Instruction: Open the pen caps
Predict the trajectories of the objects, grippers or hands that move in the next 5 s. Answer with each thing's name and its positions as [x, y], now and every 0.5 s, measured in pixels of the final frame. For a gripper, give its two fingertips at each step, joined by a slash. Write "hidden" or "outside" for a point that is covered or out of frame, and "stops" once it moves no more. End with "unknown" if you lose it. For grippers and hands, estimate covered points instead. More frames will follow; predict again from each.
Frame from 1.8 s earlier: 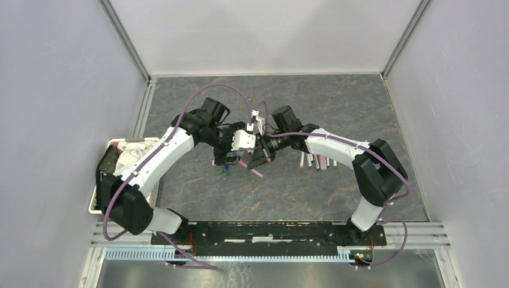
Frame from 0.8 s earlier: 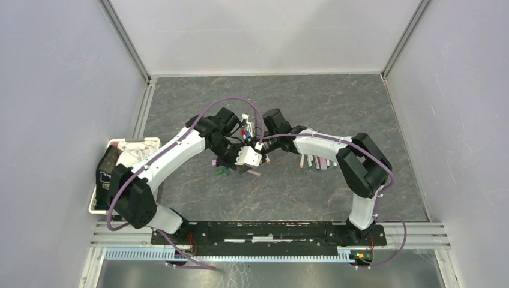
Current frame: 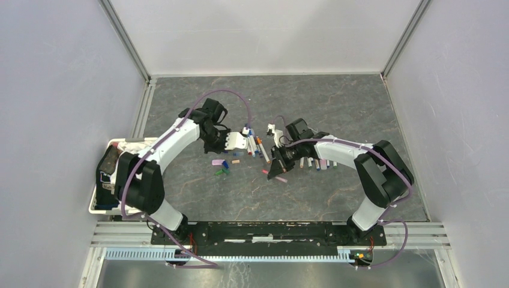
pink pen: [275, 176] [288, 160] [297, 156] stops
white marker with orange ends: [263, 150] [263, 150] [263, 150] [263, 150] [263, 150] [264, 150] [269, 151] [260, 158] [255, 166] [252, 173] [259, 174]
orange cap: [259, 141] [259, 141] [259, 141] [259, 141] hidden hidden [263, 141] [250, 149] hidden hidden hidden
robot's left gripper: [220, 151]/[220, 152] [224, 156]/[224, 159] [227, 146]/[227, 157] [231, 118]/[235, 133] [218, 98]/[232, 119] [222, 108]/[233, 128] [225, 116]/[235, 136] [234, 138]/[236, 160] [241, 151]/[238, 171] [237, 165]/[235, 174] [236, 171]/[235, 173]
robot's right gripper: [269, 177]/[269, 177] [286, 154]/[286, 154] [293, 151]/[296, 151] [293, 148]/[298, 147] [263, 142]/[267, 140] [264, 150]/[266, 148] [269, 149]/[269, 149] [262, 153]/[262, 153] [250, 172]/[250, 172] [247, 171]/[247, 171] [242, 176]/[242, 175]

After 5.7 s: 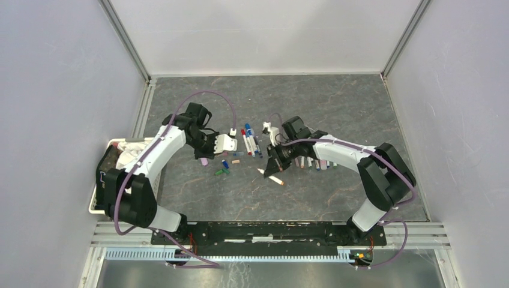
white marker with orange ends: [271, 177] [284, 157] [288, 153] stops
thin dark blue pen: [258, 146] [258, 146] [258, 146] [258, 146] [260, 146] [263, 145] [268, 147] [255, 161] [249, 175] stops
robot's left gripper: [213, 156]/[213, 157] [212, 153]/[212, 154] [212, 149]/[215, 161] [212, 111]/[223, 130] [209, 109]/[222, 127] [210, 112]/[223, 130] [216, 125]/[226, 143] [225, 139]/[226, 161] [234, 157]/[229, 176] [232, 172]/[232, 175] [231, 171]/[231, 174]
robot's right gripper: [265, 175]/[265, 175] [281, 151]/[281, 151] [286, 148]/[287, 148] [274, 142]/[279, 141] [258, 144]/[262, 143] [261, 142]/[262, 142] [268, 140]/[268, 140] [255, 161]/[255, 161] [245, 174]/[245, 174] [244, 176]/[244, 176] [234, 178]/[235, 177]

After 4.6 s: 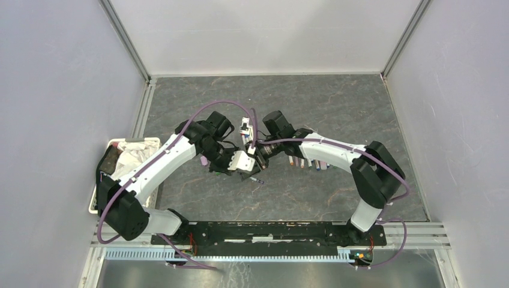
thin dark blue pen: [248, 176] [247, 177] [250, 179] [272, 189] [285, 165] [285, 157] [284, 154] stops
robot's left gripper: [233, 172]/[232, 174] [231, 172]/[230, 174] [234, 171]/[233, 173] [215, 158]/[214, 161] [220, 158]/[220, 160] [221, 155]/[222, 161] [221, 142]/[223, 152] [206, 105]/[219, 126] [207, 113]/[223, 131] [207, 118]/[222, 136] [207, 118]/[222, 136]
robot's right gripper: [241, 179]/[242, 177] [235, 178]/[235, 178] [239, 179]/[239, 179] [260, 190]/[260, 190] [278, 158]/[278, 158] [281, 151]/[281, 151] [281, 146]/[281, 146] [279, 141]/[285, 140] [248, 130]/[251, 129] [250, 135]/[252, 134] [254, 137]/[257, 136]

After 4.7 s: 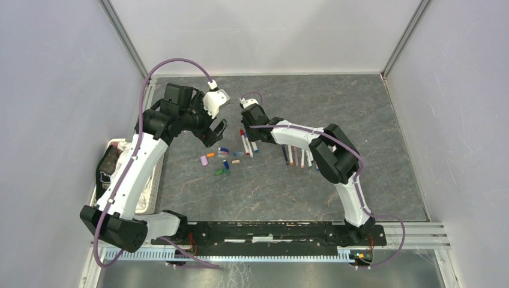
white marker with blue ends: [252, 138] [258, 140] [255, 152] [251, 167] [248, 171] [247, 171] [247, 170] [267, 169] [297, 155] [305, 153] [305, 154]
blue cap: hidden hidden hidden [237, 160] hidden hidden hidden hidden hidden hidden [211, 160]
robot's left gripper: [207, 118]/[222, 136] [207, 118]/[222, 137] [214, 129]/[224, 149] [230, 142]/[229, 165] [234, 160]/[231, 172] [231, 167]/[230, 170] [230, 166]/[229, 169] [209, 149]/[208, 152] [214, 161]/[214, 164] [216, 155]/[217, 163] [218, 133]/[223, 144]
robot's right gripper: [251, 135]/[253, 134] [255, 137]/[257, 136] [262, 137]/[262, 137] [251, 165]/[251, 165] [245, 171]/[245, 171] [243, 173]/[243, 172] [237, 175]/[237, 174] [258, 177]/[258, 176] [295, 149]/[296, 148] [303, 145]/[304, 145] [301, 146]/[306, 146]

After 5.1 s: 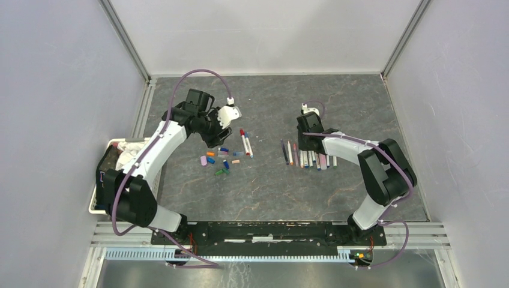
white marker with light blue ends: [249, 145] [249, 145] [251, 144] [253, 143] [252, 153] [248, 169] [243, 175] [244, 177] [248, 177] [263, 176] [285, 159]
robot's left gripper: [217, 131]/[223, 144] [210, 118]/[223, 137] [204, 116]/[218, 134] [205, 118]/[219, 136] [214, 140]/[220, 160] [224, 150]/[224, 172] [230, 164]/[228, 179] [231, 175]/[231, 176] [230, 174]/[230, 174] [214, 158]/[214, 158] [217, 164]/[217, 164]
robot's right gripper: [301, 145]/[306, 145] [269, 130]/[275, 129] [249, 144]/[253, 142] [252, 143]/[254, 142] [264, 144]/[264, 144] [248, 168]/[248, 168] [242, 174]/[242, 174] [240, 177]/[241, 175] [238, 178]/[238, 178] [259, 184]/[259, 184] [288, 151]/[289, 151]

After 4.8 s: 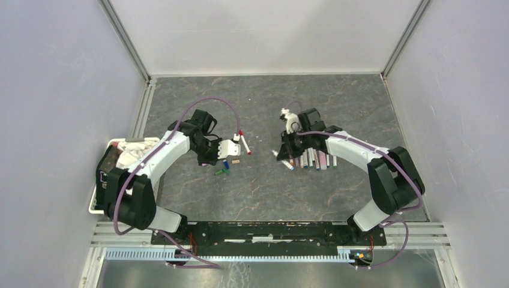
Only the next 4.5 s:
white marker with light blue ends: [282, 160] [291, 158] [300, 156] stops
white marker with red cap: [245, 142] [245, 142] [245, 142] [245, 142] [245, 142] [245, 142] [246, 142] [249, 143] [252, 141] [250, 153]
robot's left gripper: [215, 162]/[215, 163] [217, 156]/[219, 166] [218, 133]/[224, 152] [209, 111]/[223, 130] [207, 112]/[222, 130] [209, 118]/[223, 136] [213, 123]/[226, 142] [217, 134]/[227, 152] [217, 141]/[226, 159] [219, 145]/[225, 164]
robot's right gripper: [277, 159]/[278, 159] [297, 143]/[298, 143] [298, 145]/[300, 145] [294, 144]/[300, 144] [248, 134]/[256, 131] [244, 144]/[251, 139] [245, 142]/[249, 140] [250, 143]/[250, 143] [255, 136]/[255, 136] [254, 156]/[254, 156]

